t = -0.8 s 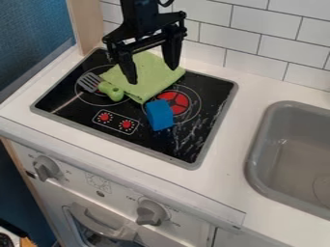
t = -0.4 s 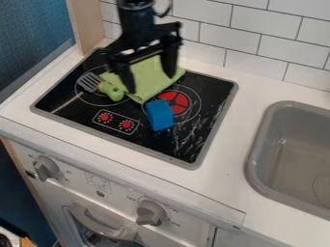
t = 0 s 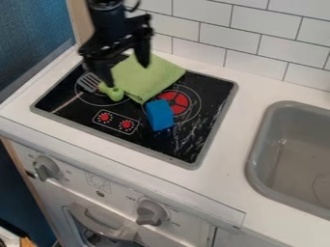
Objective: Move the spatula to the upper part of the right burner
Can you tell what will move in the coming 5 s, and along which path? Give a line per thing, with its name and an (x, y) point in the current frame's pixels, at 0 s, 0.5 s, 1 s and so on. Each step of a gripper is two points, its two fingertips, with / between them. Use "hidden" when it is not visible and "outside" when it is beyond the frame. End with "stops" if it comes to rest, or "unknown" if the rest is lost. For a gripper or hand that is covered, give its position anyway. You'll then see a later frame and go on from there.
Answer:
green-handled grey spatula: (100, 87) (100, 87) (100, 87) (103, 86) (102, 87) (118, 74) (158, 64) (191, 78) (203, 91) (205, 94) (206, 94)
black robot gripper: (111, 87)/(146, 68) (98, 94)/(130, 80) (92, 98)/(123, 86) (98, 101)/(118, 91) (98, 103)/(114, 93) (113, 91)/(130, 81) (150, 79)/(170, 75) (181, 91)/(202, 92) (191, 101)/(213, 105) (189, 99)/(217, 105) (184, 93)/(222, 101)

